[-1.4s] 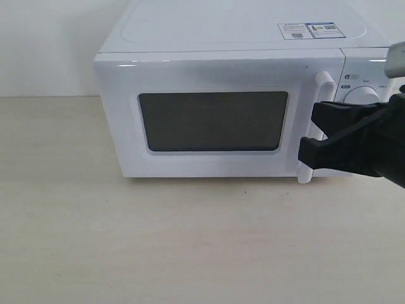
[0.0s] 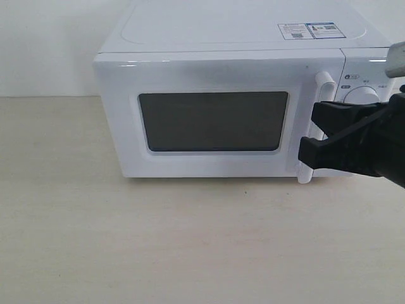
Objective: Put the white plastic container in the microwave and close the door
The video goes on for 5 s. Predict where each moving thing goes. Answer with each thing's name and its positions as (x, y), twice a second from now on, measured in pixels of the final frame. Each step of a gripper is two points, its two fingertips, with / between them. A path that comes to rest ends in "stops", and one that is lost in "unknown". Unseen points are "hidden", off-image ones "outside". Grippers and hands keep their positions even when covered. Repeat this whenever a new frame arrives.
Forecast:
robot's right gripper: (317, 108)/(318, 108) (317, 108)/(318, 108) (317, 108)/(318, 108) (317, 108)/(318, 108) (317, 108)/(318, 108) (342, 88)/(342, 88) outside outside outside outside outside

